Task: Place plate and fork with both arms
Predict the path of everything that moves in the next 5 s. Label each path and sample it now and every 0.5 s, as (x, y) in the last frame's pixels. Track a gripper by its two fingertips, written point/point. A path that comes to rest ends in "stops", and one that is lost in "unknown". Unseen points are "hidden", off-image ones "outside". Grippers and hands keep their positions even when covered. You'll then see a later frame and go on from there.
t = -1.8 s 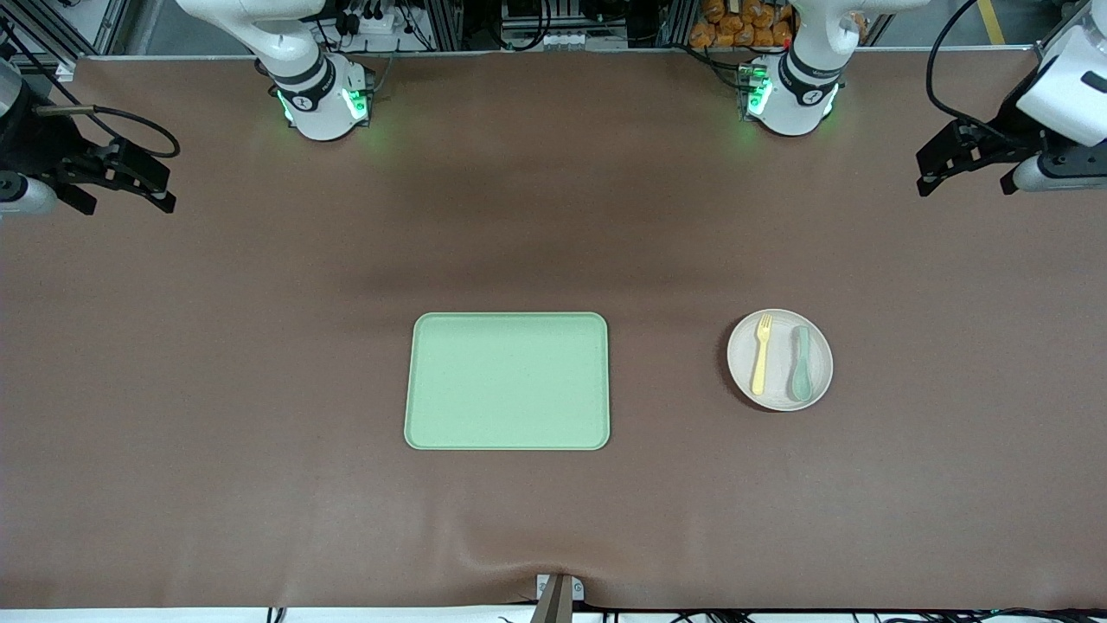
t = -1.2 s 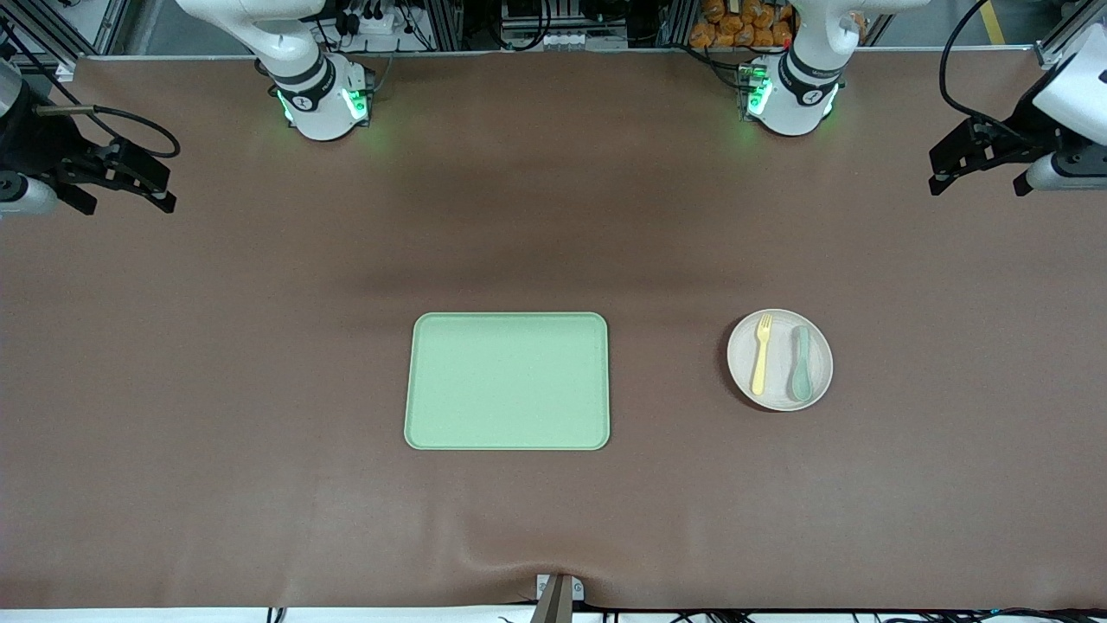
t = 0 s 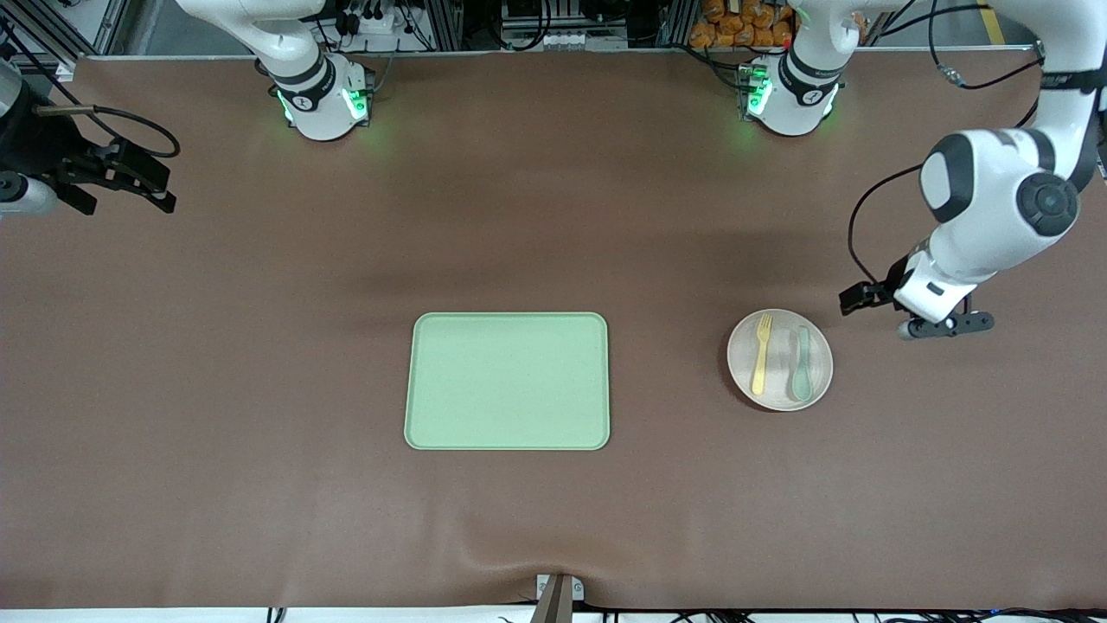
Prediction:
round beige plate: (780, 360) (780, 360) (780, 360) (781, 361) (761, 363) (698, 366) (635, 370) (568, 373) (537, 370) stops
yellow fork: (761, 353) (761, 353) (761, 353) (762, 354) (745, 357) (683, 360) (622, 363) (556, 365) (526, 362) stops
pale green spoon: (801, 363) (801, 363) (801, 363) (802, 364) (784, 367) (722, 372) (661, 377) (593, 382) (560, 380) stops
robot's left gripper: (845, 312)/(893, 306) (828, 333)/(858, 329) (821, 344)/(844, 339) (818, 351)/(834, 346) (819, 352)/(821, 352) (768, 359)/(770, 358) (704, 364)/(706, 364) (613, 367)/(615, 367) (577, 367)/(579, 367) (577, 366)/(579, 366) (571, 375)/(594, 374)
robot's right gripper: (98, 208)/(171, 206) (98, 208)/(171, 206) (98, 208)/(171, 206) (98, 208)/(171, 206) (98, 208)/(172, 206) (98, 208)/(171, 206) (98, 208)/(171, 206) (100, 209)/(173, 207) (112, 218)/(184, 215) (144, 228)/(211, 223) (182, 246)/(246, 241)

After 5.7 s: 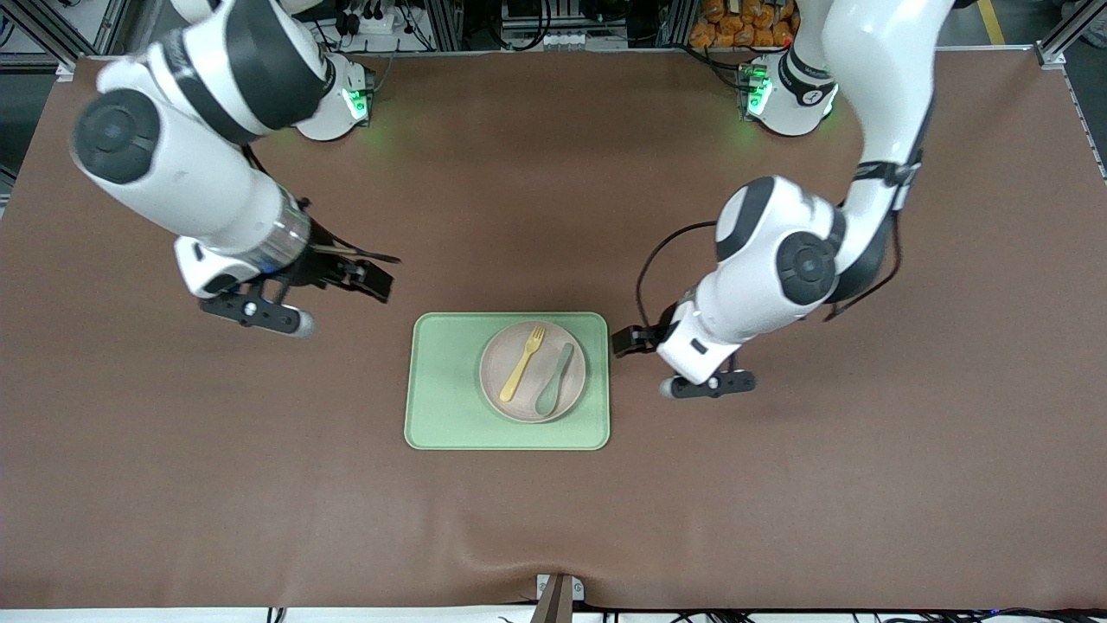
yellow fork: (522, 362) (522, 362) (522, 362) (522, 362) (522, 362) (522, 362) (522, 362) (522, 362) (522, 362) (513, 370) (484, 383)
robot's left gripper: (617, 352)/(667, 348) (790, 315)/(844, 300) (923, 286)/(985, 267) (962, 277)/(1029, 263) (954, 279)/(1019, 265) (950, 279)/(1015, 265) (950, 276)/(1015, 262) (947, 276)/(1012, 262) (945, 276)/(1010, 263) (945, 276)/(1011, 262) (976, 273)/(1041, 256)
robot's right gripper: (328, 284)/(385, 297) (418, 318)/(470, 334) (476, 351)/(521, 368) (491, 355)/(530, 368) (496, 362)/(524, 372) (501, 366)/(523, 375) (504, 367)/(523, 374) (510, 367)/(523, 372) (513, 368)/(521, 371) (511, 373)/(519, 377) (472, 393)/(481, 395)

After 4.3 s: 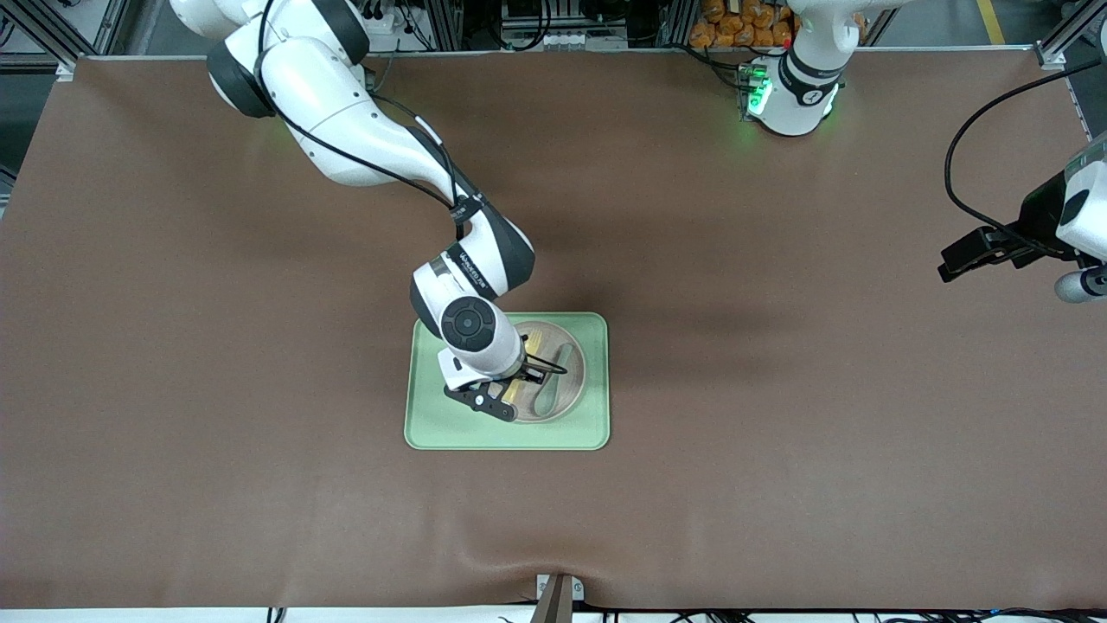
yellow fork: (521, 365) (499, 380) (452, 389) (456, 383) stops
robot's left gripper: (945, 276)/(1010, 263) (958, 275)/(1023, 260) (991, 270)/(1056, 253) (962, 269)/(1028, 256) (923, 266)/(990, 258) (932, 257)/(1001, 248) (943, 232)/(1017, 226) (933, 227)/(1007, 222) (924, 219)/(998, 215) stops
robot's right gripper: (513, 372)/(520, 376) (493, 385)/(501, 388) (444, 394)/(452, 395) (448, 387)/(456, 388) (451, 386)/(459, 386) (445, 385)/(469, 386) (416, 381)/(464, 382) (350, 390)/(399, 397) (258, 328)/(317, 336) (182, 229)/(251, 237) (154, 204)/(223, 207)

